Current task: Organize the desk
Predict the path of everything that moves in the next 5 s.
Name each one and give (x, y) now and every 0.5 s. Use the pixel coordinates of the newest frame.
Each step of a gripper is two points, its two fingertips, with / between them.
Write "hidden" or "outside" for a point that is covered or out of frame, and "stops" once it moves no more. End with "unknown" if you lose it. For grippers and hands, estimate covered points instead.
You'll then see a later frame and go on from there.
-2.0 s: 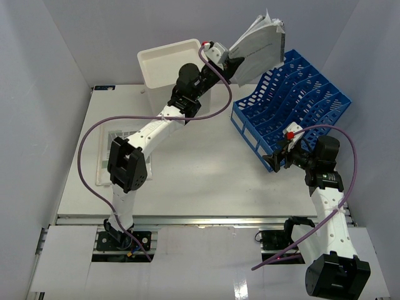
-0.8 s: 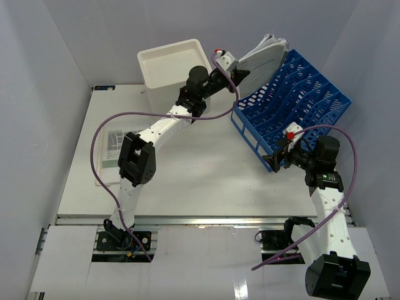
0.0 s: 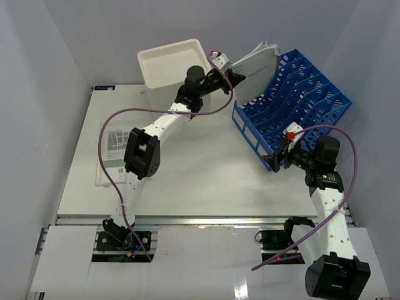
white spiral-bound booklet: (256, 73) (255, 71) (256, 75) (258, 78) (260, 74) (271, 74) (273, 73) (267, 73) (264, 74) stops
robot's left gripper: (245, 76)/(245, 76) (245, 74)/(245, 74) (245, 78)/(245, 78) (246, 77)/(254, 87) (253, 75)/(254, 76) (247, 72)/(257, 85) (247, 69)/(257, 81) (250, 78)/(261, 90) (232, 91)/(245, 103) (194, 109)/(211, 122) (179, 134)/(195, 145)
robot's right gripper: (262, 156)/(276, 142) (262, 156)/(275, 142) (262, 156)/(275, 142) (262, 156)/(275, 142) (261, 156)/(274, 142) (261, 157)/(274, 143) (261, 157)/(274, 143) (261, 157)/(274, 143) (260, 150)/(271, 139) (246, 76)/(267, 70) (257, 58)/(280, 57)

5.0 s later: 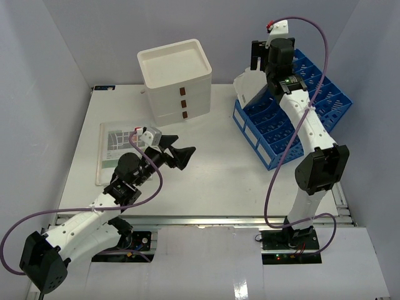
white spiral-bound booklet: (262, 75) (261, 76) (257, 77) (258, 77) (257, 76) (259, 76) (264, 75) (258, 50) (249, 43) (241, 37) (237, 60)
robot's left gripper: (178, 136)/(194, 147) (179, 142)/(195, 151) (195, 134)/(210, 145) (234, 98)/(249, 114) (247, 80)/(263, 94) (256, 85)/(261, 88) (253, 88)/(254, 89) (244, 63)/(245, 63) (237, 51)/(237, 51) (227, 47)/(227, 48) (226, 66)/(226, 67)
robot's right gripper: (258, 57)/(281, 55) (273, 56)/(286, 57) (274, 57)/(275, 57) (267, 61)/(268, 61) (261, 65)/(262, 65) (255, 73)/(256, 73) (248, 83)/(267, 78) (266, 89)/(290, 79) (274, 105)/(294, 96) (265, 148)/(266, 146) (260, 155)/(261, 153)

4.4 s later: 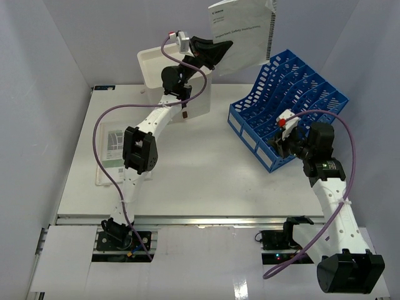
white spiral-bound booklet: (242, 32) (238, 56) (235, 61) (243, 69) (247, 73) (254, 72) (258, 70) (255, 61) (262, 51) (279, 62) (285, 72)
robot's left gripper: (230, 40)/(231, 41) (226, 65)/(226, 66) (226, 66)/(226, 66) (232, 73)/(233, 73) (235, 75)/(235, 76) (240, 72)/(241, 73) (246, 70)/(246, 71) (240, 64)/(241, 65) (249, 63)/(249, 64) (264, 70)/(265, 70) (269, 75)/(269, 75)
robot's right gripper: (268, 141)/(269, 139) (260, 154)/(262, 152) (260, 155)/(261, 153) (260, 155)/(261, 153) (260, 155)/(261, 153) (259, 156)/(260, 154) (259, 158)/(260, 156) (259, 158)/(260, 156) (263, 156)/(264, 155) (271, 165)/(271, 164) (270, 166)/(271, 166)

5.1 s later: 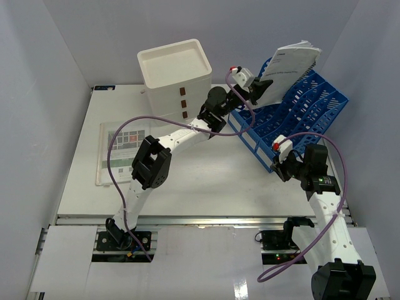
white spiral-bound booklet: (285, 74) (283, 84) (285, 85) (272, 91) (272, 94) (275, 101) stops
robot's left gripper: (272, 78)/(272, 79) (276, 92)/(277, 93) (281, 91)/(282, 92) (260, 95)/(260, 96) (264, 98)/(264, 98) (271, 98)/(277, 107) (269, 91)/(277, 102) (273, 83)/(279, 91) (263, 92)/(275, 105) (189, 81)/(210, 96) (152, 141)/(169, 149)
robot's right gripper: (270, 166)/(271, 166) (270, 167)/(271, 167) (270, 167)/(271, 167) (270, 167)/(271, 167) (270, 167)/(271, 167) (270, 167)/(271, 167) (270, 167)/(271, 167) (270, 167)/(271, 167) (263, 171)/(271, 163) (245, 134)/(258, 119) (258, 84)/(282, 85)

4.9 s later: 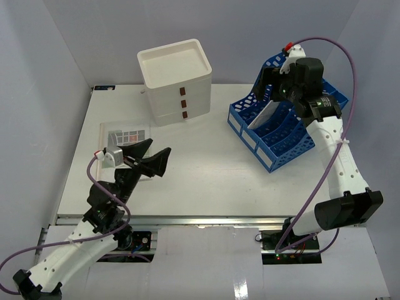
robot's left gripper: (153, 138)/(171, 147) (159, 149)/(174, 155) (157, 151)/(172, 157) (157, 153)/(172, 158) (156, 153)/(171, 158) (154, 155)/(170, 159) (154, 155)/(170, 159) (157, 154)/(173, 158) (156, 154)/(173, 156) (140, 153)/(155, 146) (102, 155)/(114, 142)
robot's right gripper: (254, 89)/(277, 87) (277, 74)/(301, 82) (284, 72)/(302, 79) (288, 73)/(298, 78) (291, 75)/(292, 76) (290, 78)/(291, 79) (290, 75)/(291, 75) (283, 75)/(284, 75) (261, 78)/(285, 78) (229, 139)/(237, 119) (228, 172)/(229, 152)

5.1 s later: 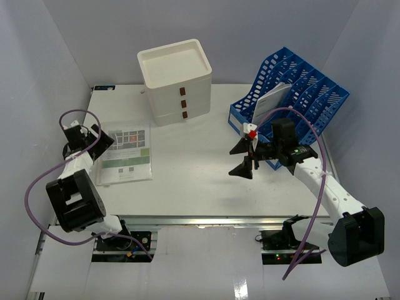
clear document pouch with printed sheet: (124, 153) (124, 153) (134, 154) (147, 159) (164, 172) (179, 184) (183, 185) (184, 185) stops
robot's left gripper: (99, 152)/(112, 140) (93, 151)/(107, 144) (108, 143)/(108, 143) (118, 146)/(118, 146) (138, 156)/(138, 156) (158, 166)/(158, 166) (171, 166)/(171, 166) (176, 167)/(176, 167) (177, 168)/(177, 168) (177, 169)/(177, 169) (175, 154)/(184, 162)
robot's right gripper: (228, 172)/(229, 153) (229, 175)/(229, 155) (229, 176)/(229, 156) (219, 182)/(219, 166) (200, 166)/(204, 156) (195, 161)/(190, 147) (189, 156)/(181, 139) (191, 157)/(184, 140) (195, 152)/(186, 135) (189, 158)/(187, 154) (194, 153)/(194, 152)

